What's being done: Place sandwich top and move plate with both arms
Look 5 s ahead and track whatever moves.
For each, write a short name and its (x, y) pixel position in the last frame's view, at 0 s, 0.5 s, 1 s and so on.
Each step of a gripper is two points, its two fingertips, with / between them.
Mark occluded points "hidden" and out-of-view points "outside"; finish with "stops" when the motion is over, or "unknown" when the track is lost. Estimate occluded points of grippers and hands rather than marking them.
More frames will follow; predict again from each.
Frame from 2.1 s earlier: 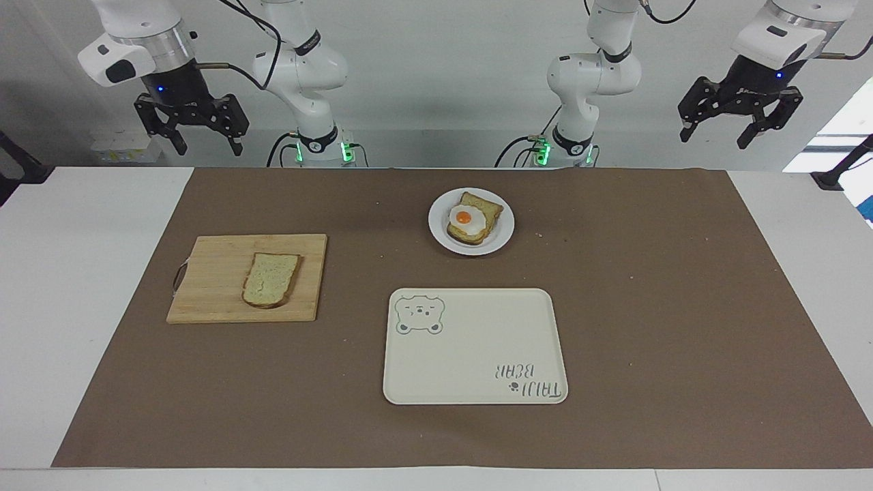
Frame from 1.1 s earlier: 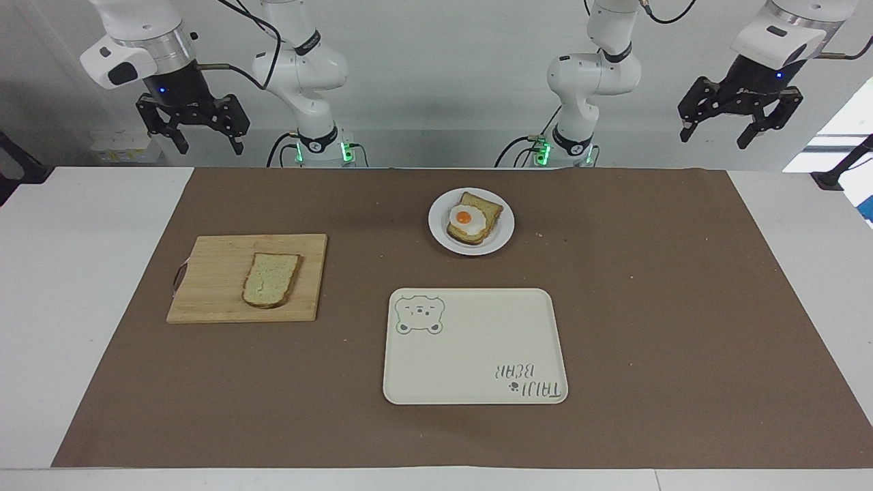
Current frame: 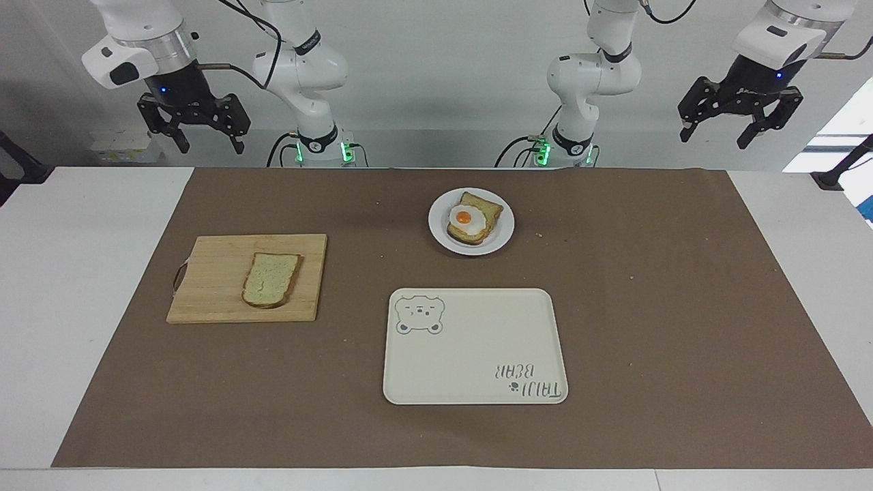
robot's right gripper: (187, 149)/(239, 150) (187, 149)/(239, 150) (187, 149)/(239, 150) (187, 149)/(239, 150) (186, 149)/(237, 150) (186, 147)/(236, 148) (190, 151)/(240, 152) (193, 155)/(242, 155) (192, 177)/(241, 177) (208, 219)/(251, 219) (209, 251)/(250, 250)

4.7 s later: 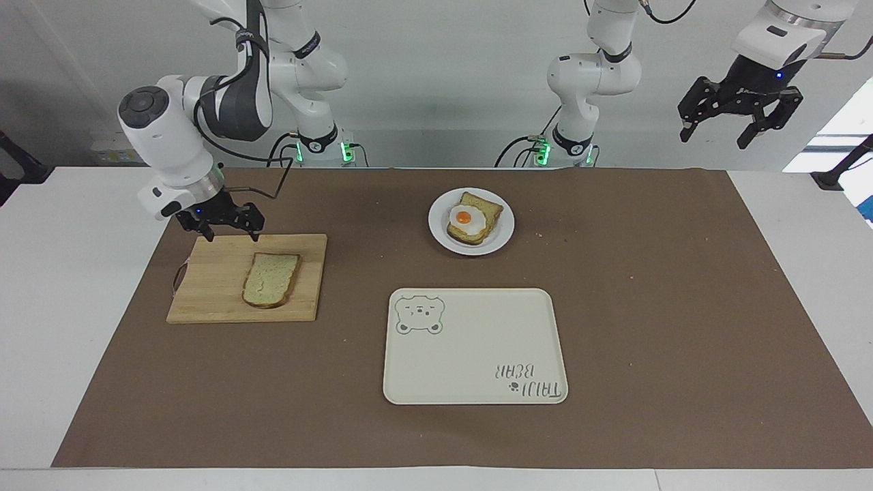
plain bread slice: (273, 280) (273, 280) (273, 280) (273, 280) (273, 280) (273, 280) (273, 280) (275, 280) (278, 281) (276, 282) (298, 273)
robot's right gripper: (212, 239)/(254, 239) (212, 255)/(253, 255) (225, 267)/(263, 268) (238, 287)/(274, 287) (234, 283)/(270, 281) (236, 279)/(272, 277) (244, 278)/(272, 277) (254, 278)/(259, 278) (256, 278)/(257, 278) (253, 276)/(255, 276) (271, 260)/(272, 260)

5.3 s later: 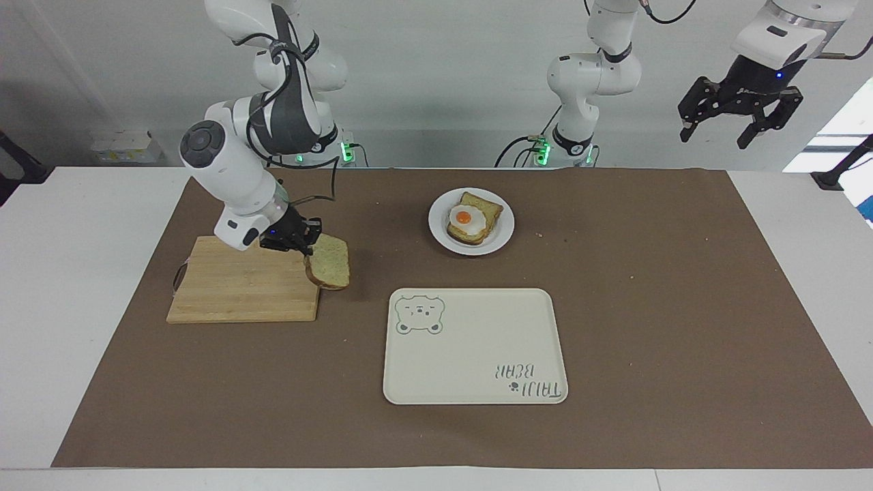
plain bread slice: (327, 262) (377, 252) (450, 235) (484, 214) (486, 213) (481, 214) (476, 216) stops
robot's right gripper: (308, 252)/(309, 252) (356, 242)/(358, 242) (432, 224)/(434, 224) (468, 202)/(469, 202) (469, 202)/(471, 202) (467, 203)/(469, 202) (454, 210)/(461, 209) (432, 220)/(464, 211) (402, 240)/(438, 232) (381, 238)/(419, 231) (366, 218)/(408, 213)

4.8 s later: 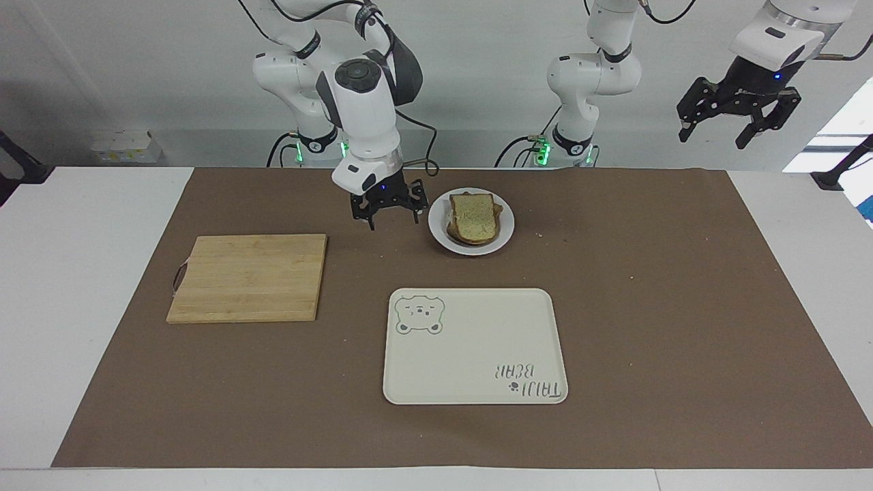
robot's left gripper: (686, 138)/(739, 144) (650, 144)/(697, 156) (590, 178)/(624, 198) (560, 190)/(585, 212) (540, 196)/(557, 221) (532, 209)/(547, 231) (523, 220)/(531, 237) (510, 220)/(517, 235) (506, 220)/(512, 232) (498, 222)/(501, 228) (500, 226)/(501, 227)
robot's right gripper: (374, 228)/(414, 221) (350, 204)/(394, 200) (319, 178)/(365, 177) (272, 176)/(318, 180) (224, 156)/(267, 163) (190, 151)/(234, 156) (185, 158)/(233, 160) (182, 166)/(231, 167) (199, 166)/(247, 167) stops

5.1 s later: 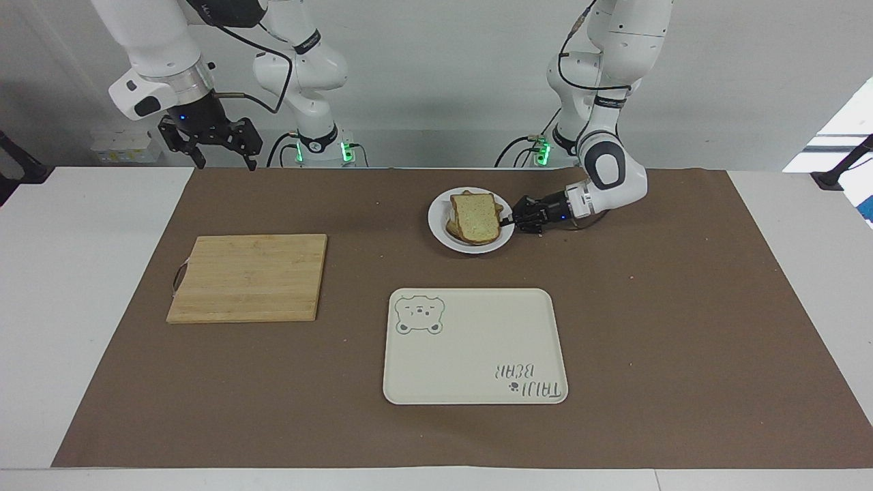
plain bread slice: (476, 218) (483, 232) (486, 269) (488, 312) (485, 337) stops
white round plate: (471, 220) (478, 234) (480, 271) (484, 315) (480, 340) stops
toast with fried egg: (473, 218) (479, 232) (482, 267) (485, 309) (481, 334) stops
robot's left gripper: (501, 226)/(501, 227) (510, 238)/(510, 240) (517, 273)/(518, 274) (522, 313)/(523, 314) (518, 337)/(519, 338) (509, 338)/(511, 340) (519, 332)/(542, 345) (581, 302)/(619, 323) (653, 234)/(704, 253) (690, 171)/(748, 187) (707, 151)/(763, 157)

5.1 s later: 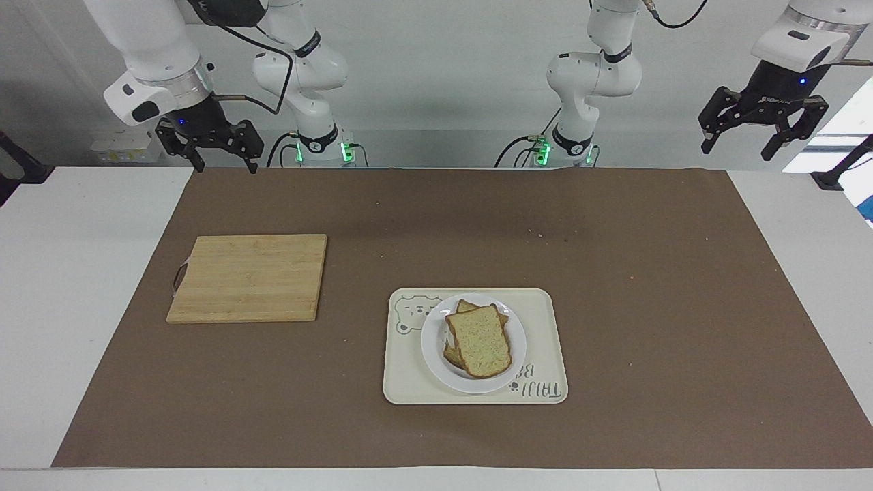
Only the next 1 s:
robot's left gripper: (709, 150)/(765, 156) (705, 148)/(760, 153) (698, 137)/(751, 142)

